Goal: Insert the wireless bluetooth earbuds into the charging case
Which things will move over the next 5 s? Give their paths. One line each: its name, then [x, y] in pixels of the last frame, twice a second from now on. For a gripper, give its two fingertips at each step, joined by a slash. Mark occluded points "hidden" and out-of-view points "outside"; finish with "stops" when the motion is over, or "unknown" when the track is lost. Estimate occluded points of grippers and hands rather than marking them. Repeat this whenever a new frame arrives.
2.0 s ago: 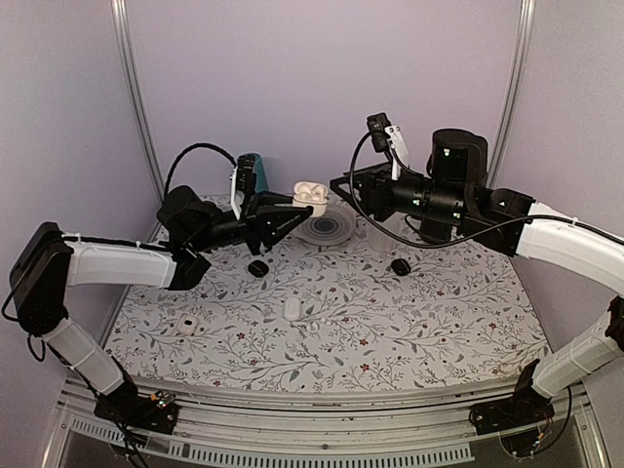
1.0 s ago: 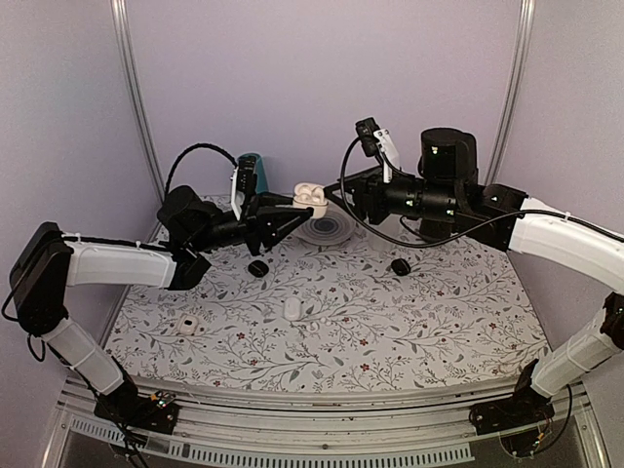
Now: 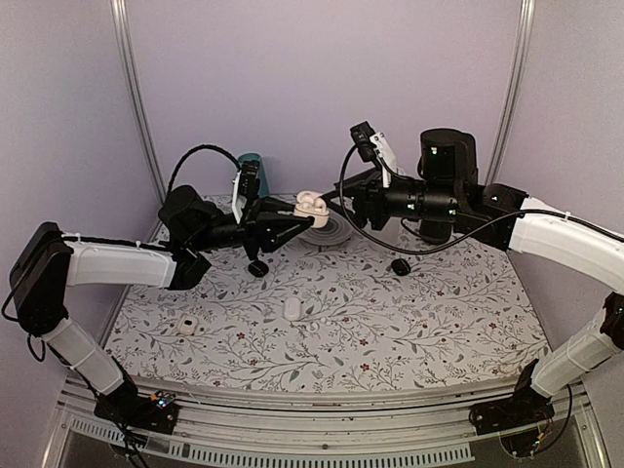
robot's right gripper: [322, 200]/[335, 189] [324, 201]/[338, 189] [330, 192]/[346, 179] [321, 190]/[336, 176] [318, 202]/[333, 188] [319, 202]/[335, 187] [329, 180]/[340, 173] [322, 206]/[321, 202] [325, 205]/[322, 199] [325, 205]/[329, 198] [321, 204]/[323, 198]

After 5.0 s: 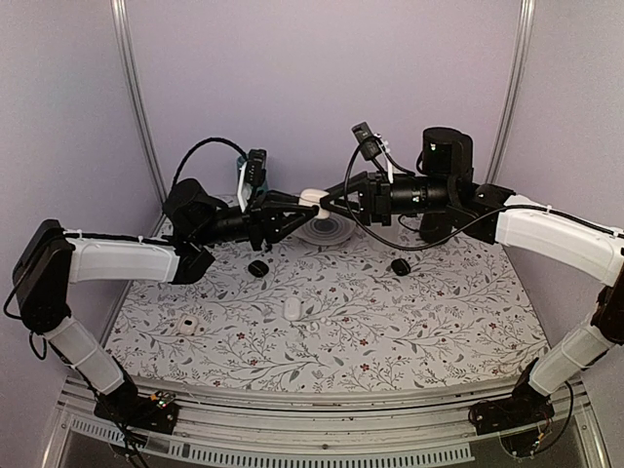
cream earbud charging case: [314, 204] [315, 201] [316, 202] [331, 211] [370, 233] [402, 249] [424, 257] [441, 264] [435, 265] stops
robot's left gripper: [314, 207]/[314, 212] [315, 201]/[314, 206] [316, 201]/[315, 205] [315, 191]/[315, 211] [304, 190]/[310, 203] [285, 196]/[299, 200] [278, 197]/[295, 200] [271, 205]/[291, 205] stops
robot's right gripper: [321, 204]/[323, 198] [321, 201]/[323, 197] [321, 200]/[323, 196] [328, 201]/[331, 198] [364, 215]/[369, 214] [416, 248]/[422, 251] [440, 251]/[445, 256] [436, 259]/[441, 264] [432, 258]/[441, 267] [431, 250]/[452, 271] [418, 230]/[444, 245]

